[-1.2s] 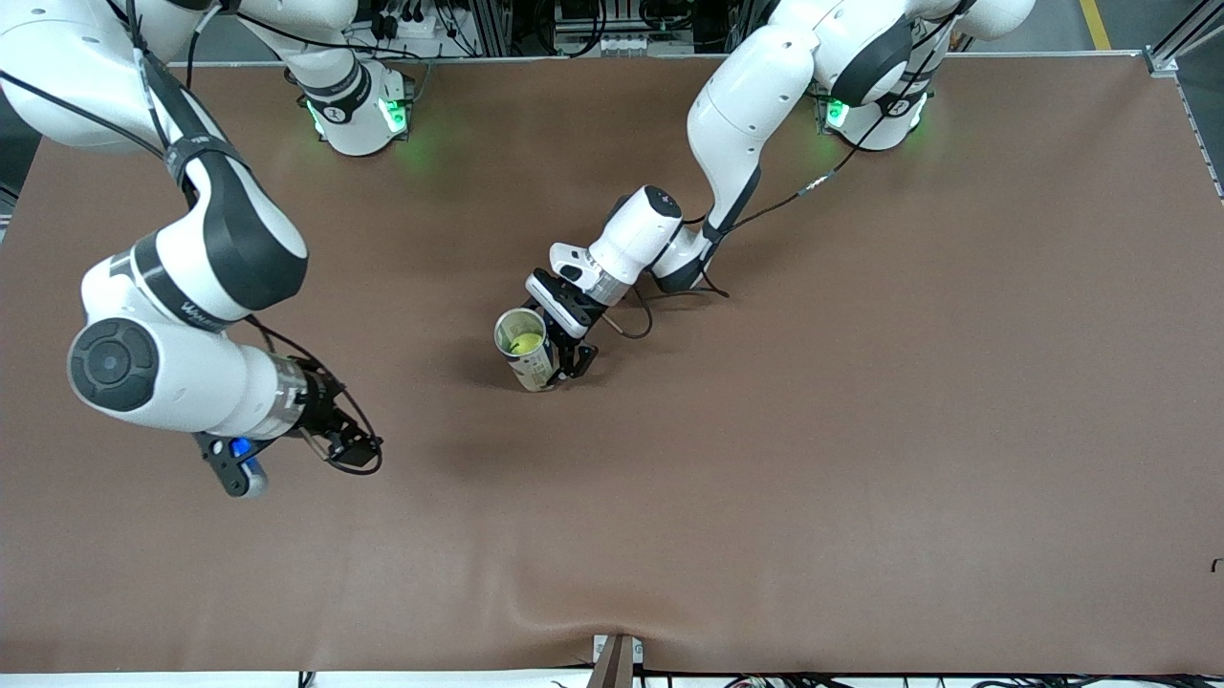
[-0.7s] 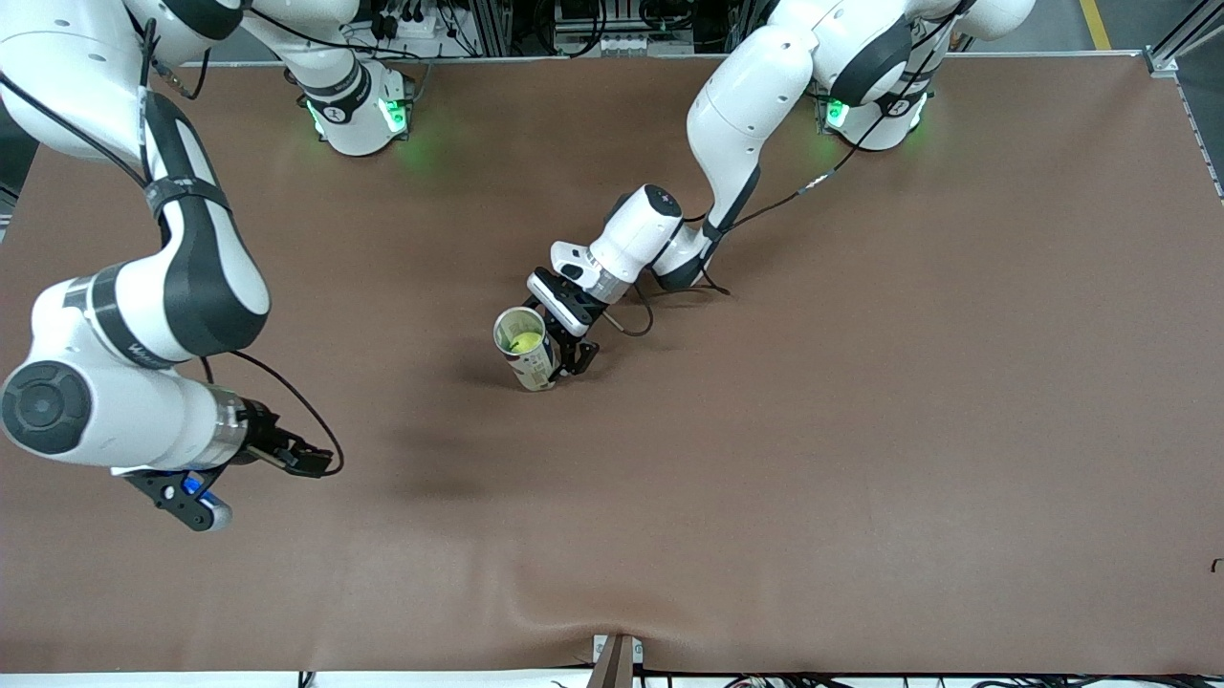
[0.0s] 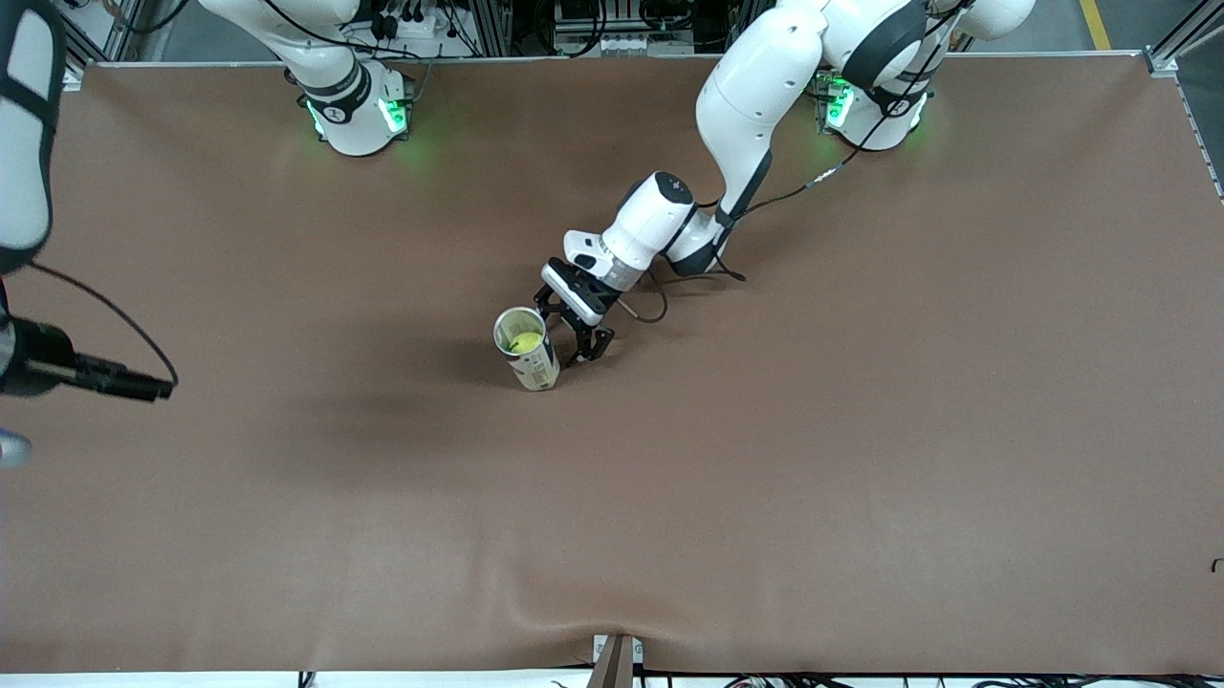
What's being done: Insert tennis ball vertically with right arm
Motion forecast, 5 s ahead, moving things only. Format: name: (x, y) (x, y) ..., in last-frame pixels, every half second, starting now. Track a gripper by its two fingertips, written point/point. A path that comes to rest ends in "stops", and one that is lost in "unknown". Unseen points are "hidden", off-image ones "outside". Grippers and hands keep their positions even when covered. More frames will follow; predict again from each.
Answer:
robot's left gripper: (533, 331)/(565, 365) (554, 325)/(589, 358) (576, 314)/(612, 346) (594, 314)/(635, 341) (612, 328)/(657, 346) (632, 358)/(679, 369) (661, 392)/(708, 398) (699, 427)/(744, 428) (732, 446)/(775, 442) (734, 460)/(778, 456) (751, 470)/(796, 466)
robot's right gripper: (105, 367)/(167, 388) (102, 275)/(170, 290) (125, 247)/(194, 256) (74, 248)/(151, 258) (67, 236)/(147, 243) stops

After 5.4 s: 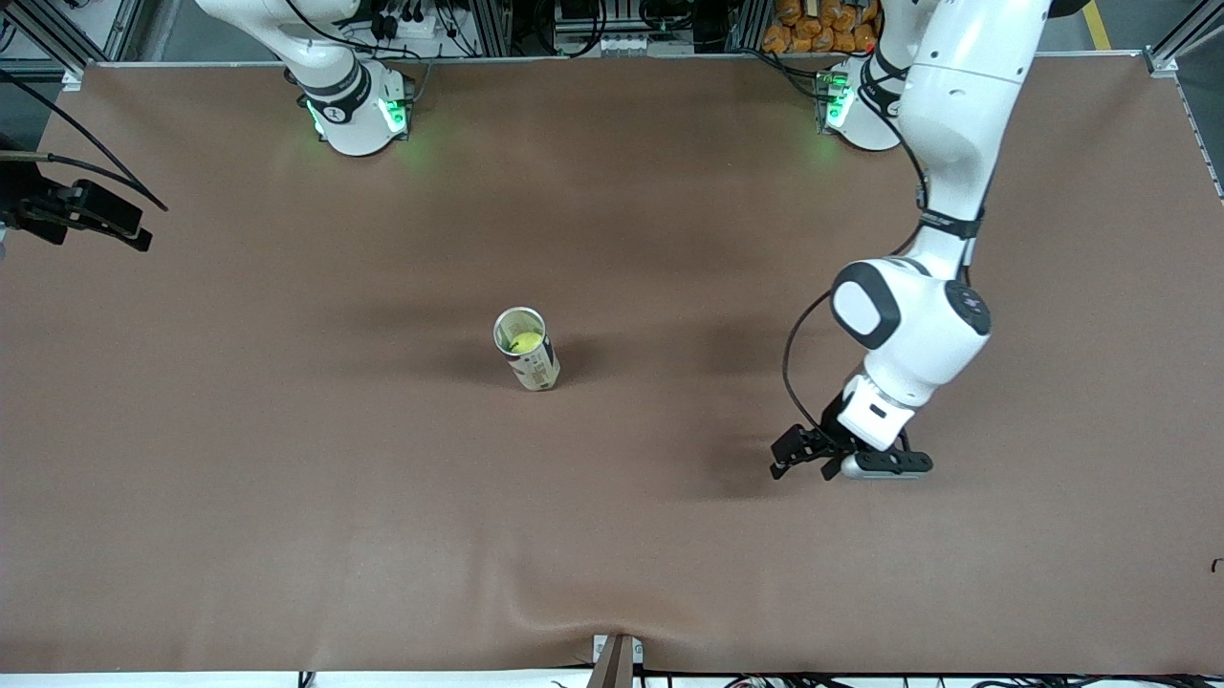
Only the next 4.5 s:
robot's left gripper: (776, 477)/(823, 477) (799, 469)/(854, 473) (841, 455)/(900, 461) (877, 428)/(940, 435) (914, 390)/(982, 398) (976, 346)/(1051, 352) (1040, 294)/(1119, 298) (1045, 266)/(1123, 271) (1070, 247)/(1151, 251) (1039, 248)/(1119, 255)

